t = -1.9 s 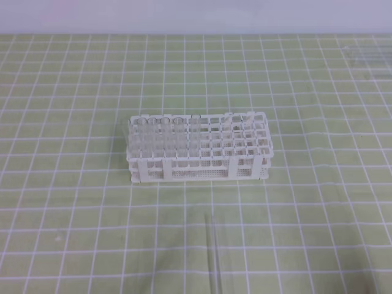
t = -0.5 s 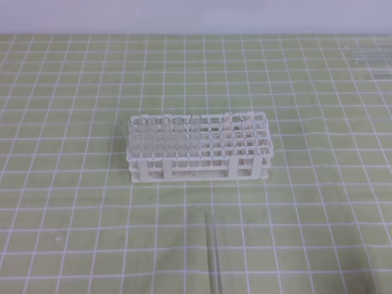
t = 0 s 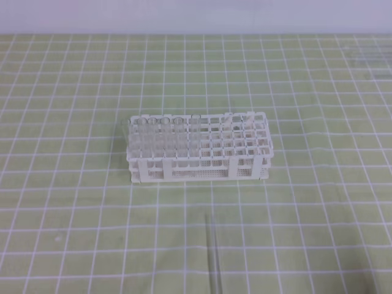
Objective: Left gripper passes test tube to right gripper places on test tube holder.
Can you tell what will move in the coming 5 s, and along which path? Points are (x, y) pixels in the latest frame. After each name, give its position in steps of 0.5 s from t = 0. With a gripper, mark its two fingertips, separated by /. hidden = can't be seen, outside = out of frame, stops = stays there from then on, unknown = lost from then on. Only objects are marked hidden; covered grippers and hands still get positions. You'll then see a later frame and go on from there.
left gripper: outside outside (37, 240)/(43, 236) (120, 259)/(135, 254) (166, 261)/(188, 261) (201, 257)/(232, 265) (204, 269)/(235, 275) (207, 280)/(239, 285) (200, 293)/(233, 293) (210, 292)/(242, 293) (210, 293)/(226, 293)

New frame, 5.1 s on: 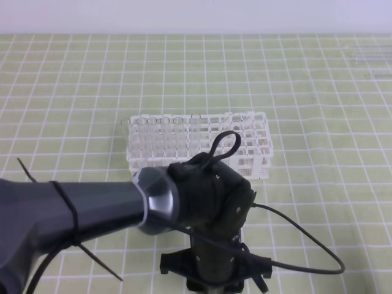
clear glass test tube: (218, 258) (228, 225) (247, 181) (235, 198) (208, 206) (209, 219) (217, 215) (222, 207) (221, 204) (233, 221) (246, 206)
left gripper: (209, 293)/(223, 293) (219, 266)/(233, 266) (222, 221)/(235, 227) (206, 230)/(219, 242) (180, 224)/(190, 241) (183, 233)/(193, 250) (191, 233)/(202, 250) (198, 233)/(210, 249) (198, 233)/(210, 249) (208, 249)/(220, 265) (227, 239)/(239, 254)

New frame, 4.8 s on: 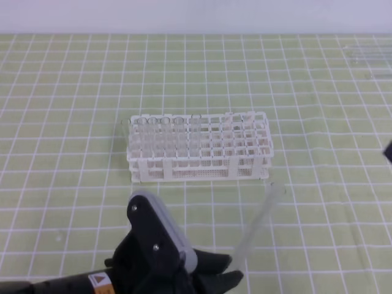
clear glass test tube: (255, 228) (234, 171) (235, 171) (238, 171) (242, 172) (249, 176) (253, 172) (257, 168) (259, 166) (259, 167) (257, 170)
left gripper: (231, 258)/(243, 274) (221, 210)/(233, 222) (222, 209)/(235, 222) (225, 211)/(237, 223) (229, 211)/(240, 225) (237, 212)/(248, 226) (243, 210)/(255, 224) (250, 208)/(262, 222) (253, 208)/(266, 222) (251, 200)/(268, 220) (246, 187)/(273, 218)
right gripper: (385, 151)/(391, 134) (318, 123)/(336, 103) (295, 138)/(303, 110) (268, 149)/(277, 120) (245, 157)/(255, 128) (240, 153)/(249, 124) (241, 149)/(249, 125) (243, 145)/(249, 126) (244, 143)/(249, 126) (243, 146)/(247, 128) (241, 151)/(245, 133)

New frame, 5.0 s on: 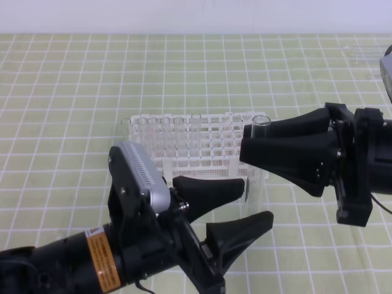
clear glass test tube: (257, 170) (258, 169) (259, 168) (261, 164) (264, 154) (264, 124) (255, 112) (247, 99) (239, 92) (246, 91) (237, 76)
right gripper: (241, 151)/(245, 133) (242, 147)/(247, 129) (243, 143)/(248, 125) (244, 137)/(251, 120) (247, 126)/(254, 111) (248, 97)/(257, 83) (238, 85)/(247, 72) (227, 72)/(237, 60) (219, 66)/(229, 55) (224, 66)/(235, 54) (217, 46)/(230, 37)

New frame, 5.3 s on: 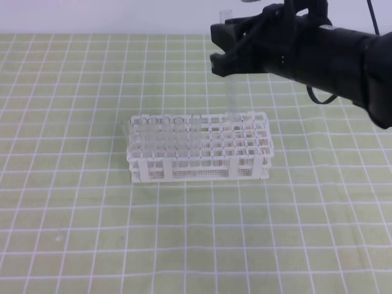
clear glass test tube: (230, 66) (232, 58) (235, 75) (223, 98) (214, 108) (211, 114) (208, 124) (206, 130) (206, 135) (207, 141) (207, 142)
right gripper: (212, 32)/(227, 26) (218, 24)/(234, 18) (225, 40)/(241, 36) (213, 65)/(228, 58) (204, 76)/(218, 68) (201, 85)/(215, 78) (197, 96)/(210, 90) (194, 105)/(207, 99) (201, 94)/(216, 86) (212, 74)/(231, 64) (291, 52)/(303, 44)

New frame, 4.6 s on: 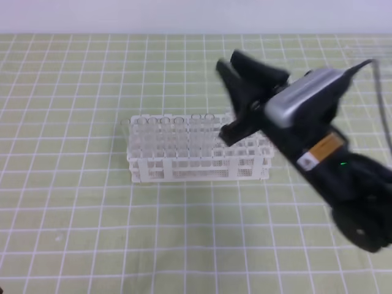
right gripper: (219, 64)/(235, 55) (302, 51)/(314, 42) (352, 43)/(361, 34) outside outside outside outside outside outside outside outside

